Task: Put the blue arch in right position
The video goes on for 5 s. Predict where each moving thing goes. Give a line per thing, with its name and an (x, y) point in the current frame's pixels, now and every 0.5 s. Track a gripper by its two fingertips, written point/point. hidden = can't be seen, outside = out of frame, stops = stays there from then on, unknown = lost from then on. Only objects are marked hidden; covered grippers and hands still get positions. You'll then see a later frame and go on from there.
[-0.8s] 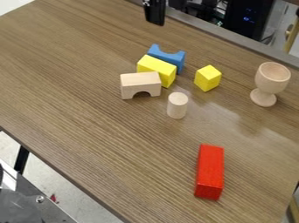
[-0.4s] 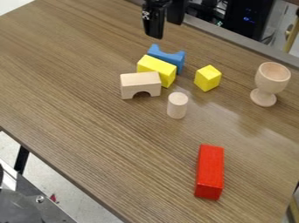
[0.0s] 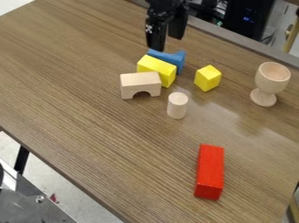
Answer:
blue arch block: (166, 59) (166, 59) (166, 59) (166, 59) (168, 58) (174, 54) (179, 51) (186, 47) (185, 47) (178, 45) (172, 44)
black robot gripper: (156, 50)/(175, 38) (159, 55)/(178, 43) (163, 60)/(180, 49) (163, 64)/(179, 53) (164, 65)/(178, 54) (167, 62)/(179, 53) (171, 60)/(181, 52) (177, 52)/(185, 48) (176, 52)/(185, 48) (167, 47)/(177, 45) (162, 43)/(174, 44)

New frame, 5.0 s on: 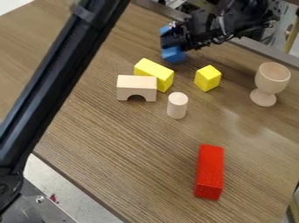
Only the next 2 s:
blue arch block: (172, 44) (174, 53) (175, 61) (177, 62) (178, 63)
black robot gripper: (162, 43)/(174, 44) (163, 48)/(179, 54) (163, 54)/(185, 64) (162, 54)/(188, 68) (162, 60)/(191, 70)

